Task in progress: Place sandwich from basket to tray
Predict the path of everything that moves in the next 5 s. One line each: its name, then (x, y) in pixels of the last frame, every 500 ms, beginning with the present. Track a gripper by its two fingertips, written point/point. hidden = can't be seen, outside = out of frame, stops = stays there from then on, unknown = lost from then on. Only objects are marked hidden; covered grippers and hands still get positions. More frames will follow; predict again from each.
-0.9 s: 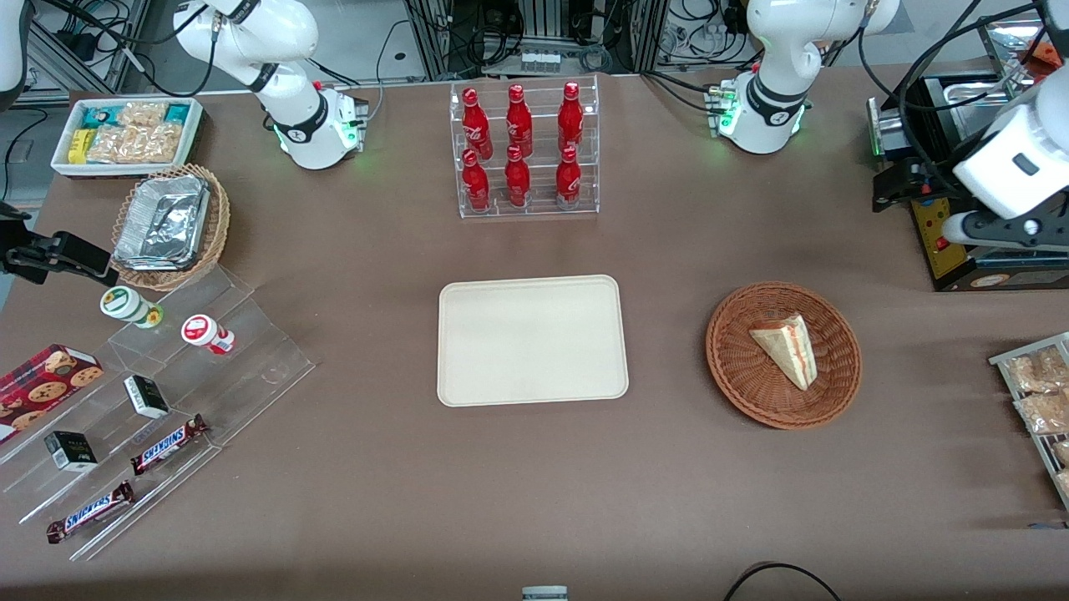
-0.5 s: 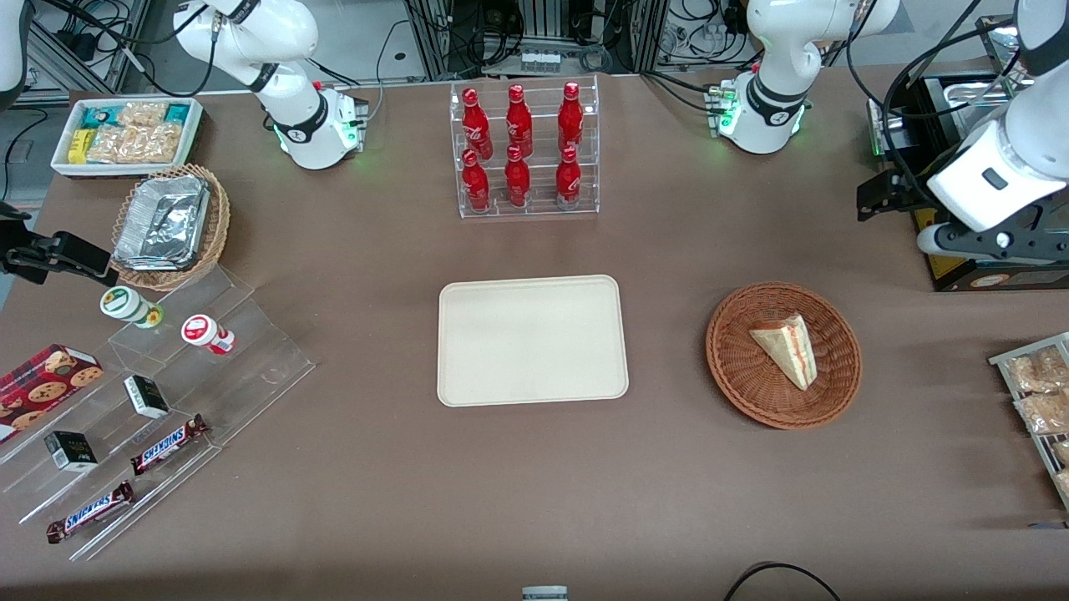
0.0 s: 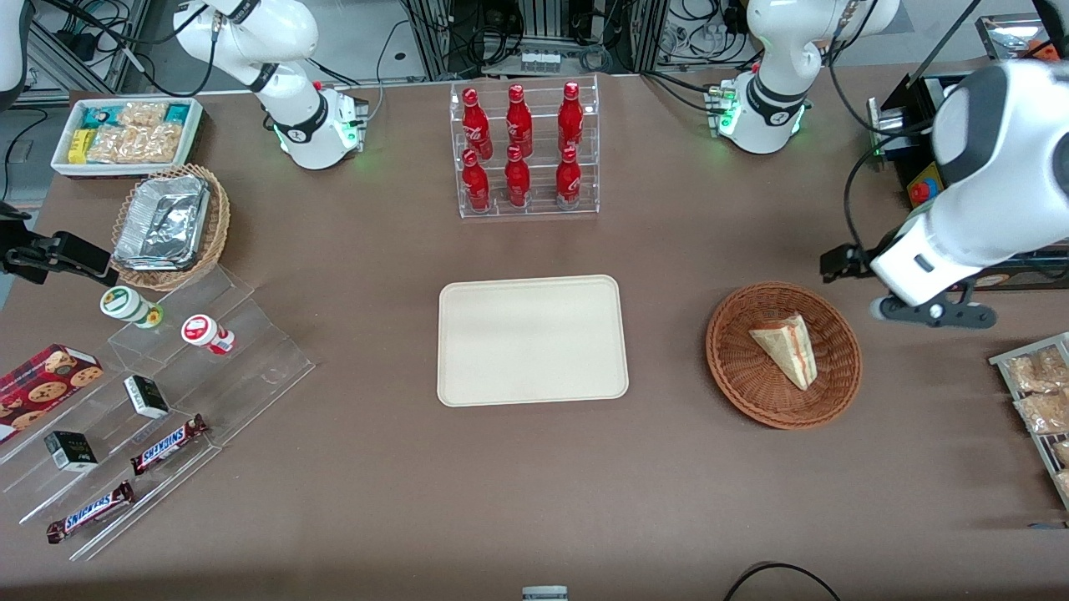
triangular sandwich: (787, 347) (787, 347) (787, 347) (787, 347) (787, 347) (787, 347) (793, 349) (785, 360) (708, 365) (616, 359) (555, 348)
gripper: (828, 277)/(890, 283) (799, 312)/(853, 317) (789, 335)/(837, 326) (789, 340)/(828, 317) (781, 340)/(818, 317) (776, 345)/(810, 323) (788, 338)/(802, 329) (785, 347)/(793, 343) (709, 349)/(717, 346) (617, 337)/(626, 337) (552, 327)/(561, 326)

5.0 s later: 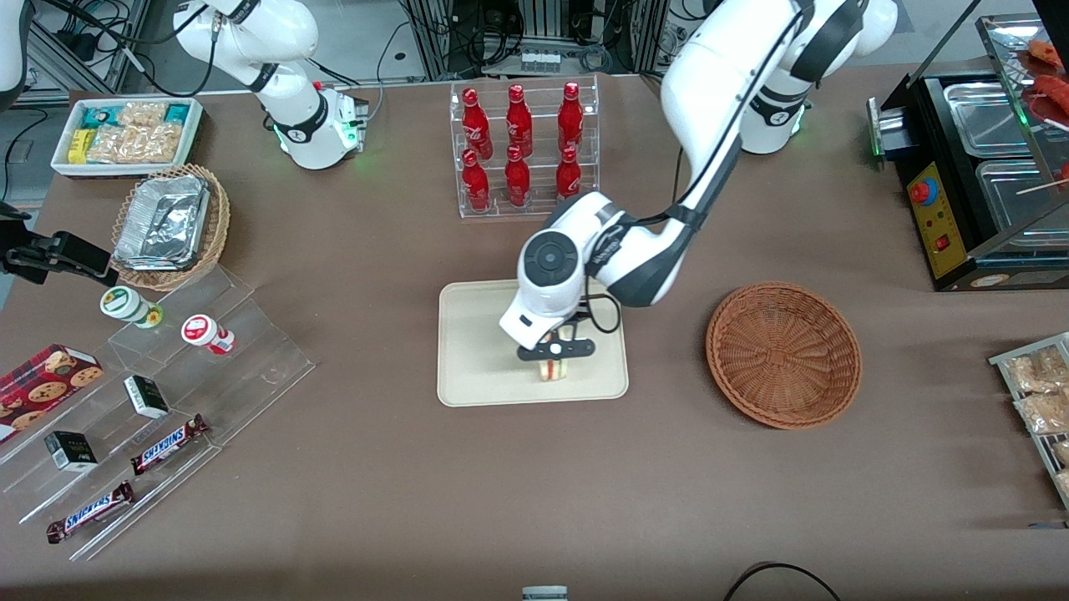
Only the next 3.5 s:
gripper: (550, 327)/(558, 326) (534, 329)/(542, 327) (524, 332)/(545, 328) (504, 332)/(550, 324) (520, 328)/(570, 324) (641, 341)/(696, 342) (769, 309)/(828, 316) (830, 262)/(896, 268)

